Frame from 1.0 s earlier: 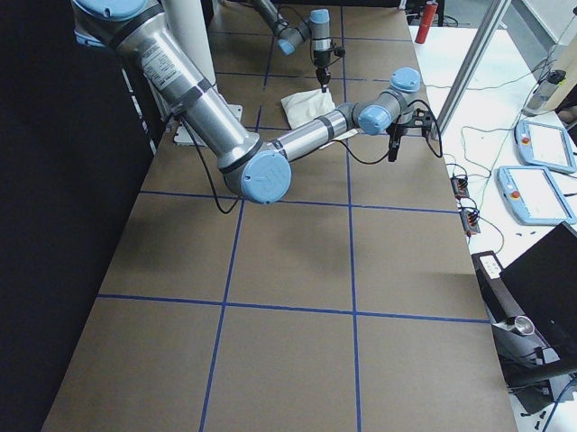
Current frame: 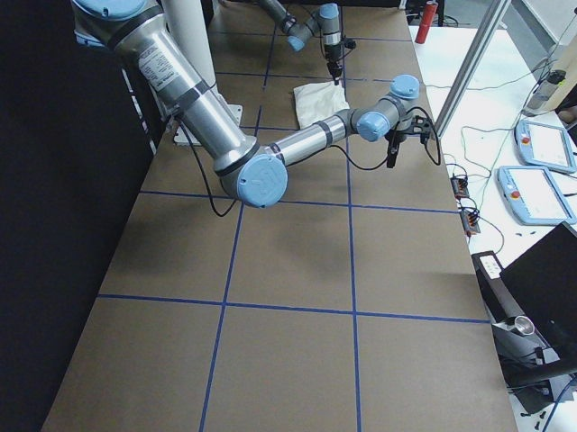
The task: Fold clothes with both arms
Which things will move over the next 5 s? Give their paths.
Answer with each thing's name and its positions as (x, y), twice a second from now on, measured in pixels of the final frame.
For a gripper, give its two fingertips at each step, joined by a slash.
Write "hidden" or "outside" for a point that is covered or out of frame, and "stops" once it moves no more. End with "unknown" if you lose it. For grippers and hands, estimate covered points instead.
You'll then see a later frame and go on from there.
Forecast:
robot's left gripper: (336, 85)/(336, 85) (343, 76)/(347, 78) (357, 44)/(361, 51) (364, 1)/(362, 11) outside outside outside outside outside stops
robot's right gripper: (392, 147)/(390, 167) (396, 155)/(394, 175) (400, 185)/(401, 208) (385, 231)/(389, 258) (361, 264)/(365, 295) (350, 280)/(354, 312) (348, 261)/(347, 293) (342, 255)/(340, 286) (340, 256)/(338, 287) (335, 277)/(334, 308) (335, 280)/(334, 312)

